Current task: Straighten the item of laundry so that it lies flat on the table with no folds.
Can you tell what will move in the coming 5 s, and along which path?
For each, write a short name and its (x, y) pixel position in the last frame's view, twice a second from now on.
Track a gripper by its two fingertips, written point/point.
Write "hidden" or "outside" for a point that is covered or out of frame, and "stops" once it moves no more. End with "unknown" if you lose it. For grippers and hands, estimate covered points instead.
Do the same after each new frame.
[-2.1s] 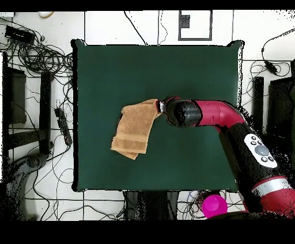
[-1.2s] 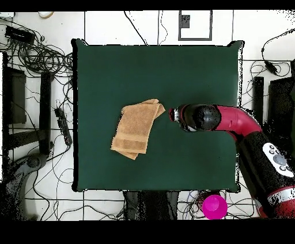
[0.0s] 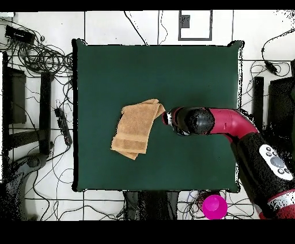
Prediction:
robot gripper: (165, 117)/(173, 115) (163, 118)/(171, 115) (160, 119)/(169, 115) (154, 119)/(162, 115) (152, 118)/(160, 114) (154, 118)/(161, 113) (155, 116)/(163, 112) (155, 115)/(163, 111) (154, 113)/(161, 109) (152, 109)/(160, 105) (149, 107)/(157, 103)

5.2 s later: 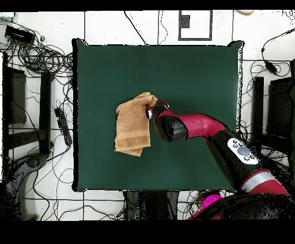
robot gripper: (148, 107)/(156, 103) (148, 107)/(156, 103) (143, 108)/(151, 103) (144, 109)/(152, 105) (148, 110)/(157, 106) (150, 106)/(159, 102) (152, 103)/(160, 99) (152, 100)/(160, 97) (151, 100)/(158, 97) (145, 102)/(152, 98) (137, 104)/(145, 99)

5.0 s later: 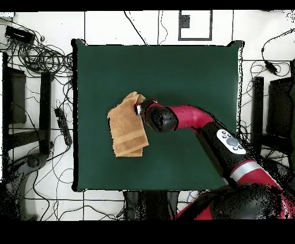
tan towel: (128, 126) (128, 126) (128, 125) (128, 125) (131, 124) (136, 123) (142, 121) (150, 120) (159, 120) (166, 121) (168, 121)
robot gripper: (137, 104)/(145, 99) (137, 104)/(144, 100) (138, 103)/(143, 100) (139, 102)/(142, 101) (145, 102)/(148, 100) (157, 101)/(159, 100) (168, 101)/(170, 100) (179, 102)/(181, 101) (192, 106)/(195, 105) (202, 112)/(204, 111) (203, 115)/(206, 115)

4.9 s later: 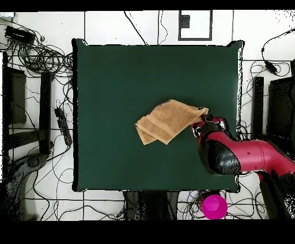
tan towel: (168, 121) (168, 122) (168, 122) (169, 127) (170, 129) stops
robot gripper: (203, 115)/(206, 114) (203, 117)/(206, 116) (200, 122)/(202, 121) (197, 140)/(200, 139) (196, 166)/(203, 163) (201, 183)/(210, 178) (203, 186)/(211, 180) (190, 176)/(198, 171) (173, 164)/(182, 159) (154, 148)/(162, 143) (149, 139)/(157, 135)

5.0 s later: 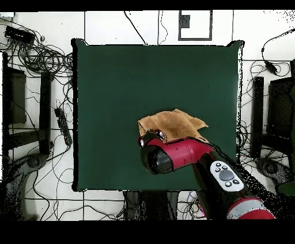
robot gripper: (149, 139)/(157, 135) (151, 140)/(159, 136) (151, 140)/(160, 136) (151, 138)/(159, 134) (152, 135)/(161, 131) (152, 138)/(160, 134) (151, 140)/(159, 136) (147, 141)/(155, 137) (142, 143)/(150, 139) (140, 144)/(148, 140) (140, 144)/(147, 140)

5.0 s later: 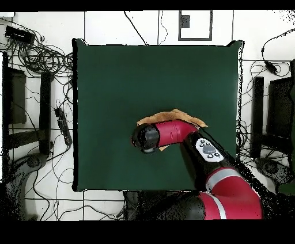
tan towel: (171, 129) (171, 129) (168, 132) (162, 139) stops
robot gripper: (140, 144)/(147, 140) (142, 144)/(145, 142) (141, 147)/(143, 146) (137, 162)/(141, 160) (134, 180)/(142, 177) (139, 198)/(148, 195) (155, 203)/(164, 198) (164, 196)/(172, 192) (171, 177)/(179, 173) (175, 162)/(183, 158) (178, 151)/(187, 148)

